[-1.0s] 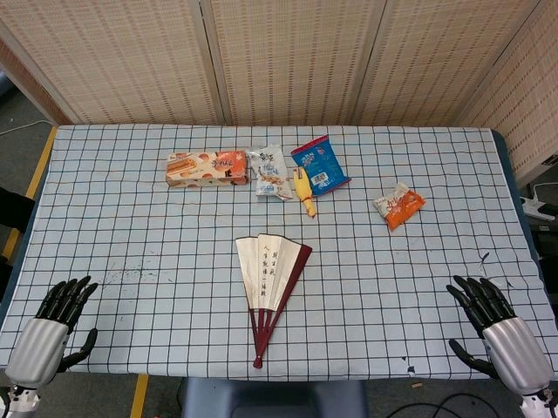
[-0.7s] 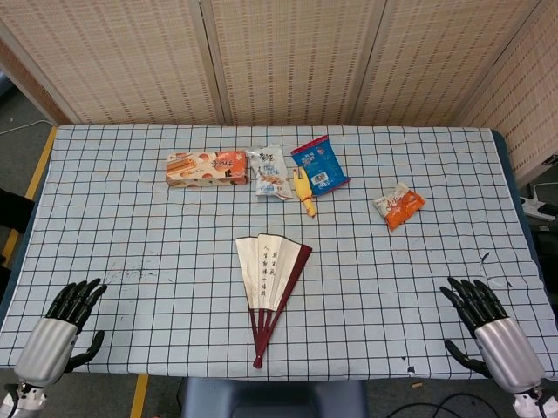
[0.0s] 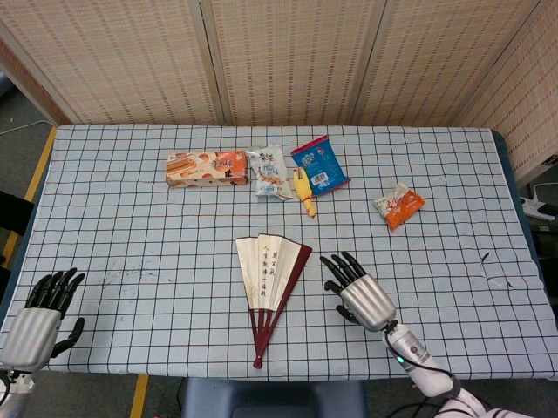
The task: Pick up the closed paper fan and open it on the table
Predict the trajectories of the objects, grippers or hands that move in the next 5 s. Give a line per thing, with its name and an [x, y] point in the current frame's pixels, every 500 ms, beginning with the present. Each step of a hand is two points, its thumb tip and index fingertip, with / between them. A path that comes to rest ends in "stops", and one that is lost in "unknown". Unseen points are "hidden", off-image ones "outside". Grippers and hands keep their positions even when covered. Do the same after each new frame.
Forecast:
paper folding fan with dark red ribs: [269, 281] [269, 281] [267, 281] [264, 280] [261, 288] [249, 288] [232, 272] [211, 259] [199, 259] [202, 254] [223, 263]
left robot hand: [82, 319]/[85, 274] [80, 313]/[83, 268] [78, 315]/[82, 271] [78, 314]/[81, 270] [84, 312]/[91, 273] [136, 316]/[146, 284] [185, 318]/[188, 277] [199, 305]/[195, 269] [193, 289]/[185, 261] [172, 284]/[176, 261] [150, 281]/[156, 261]
right robot hand: [338, 307]/[325, 286] [300, 300]/[287, 280] [282, 302]/[269, 283] [272, 305]/[259, 286] [260, 291]/[254, 282] [248, 273]/[241, 264] [229, 252]/[223, 240] [208, 242]/[203, 230] [199, 244]/[193, 232] [214, 243]/[207, 230] [257, 255]/[249, 243]

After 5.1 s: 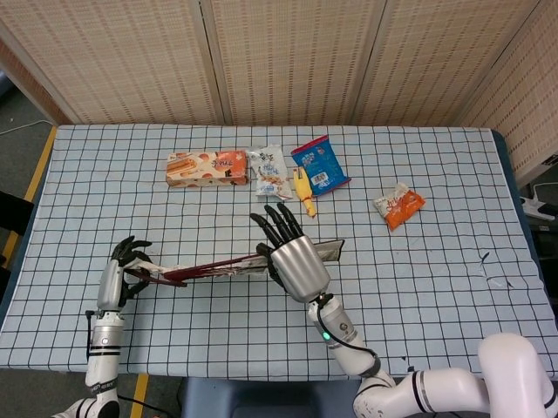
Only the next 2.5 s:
paper folding fan with dark red ribs: [228, 266] [209, 280] [201, 297] stops
left robot hand: [146, 280]/[151, 260] [149, 283]/[156, 259] [140, 290]/[142, 246] [121, 280]/[122, 238] [82, 268]/[80, 228] [90, 296]/[84, 251]
right robot hand: [267, 259]/[259, 248] [276, 279]/[255, 254] [296, 308]/[276, 292] [330, 310]/[307, 281] [394, 308]/[378, 265] [472, 308]/[473, 259]

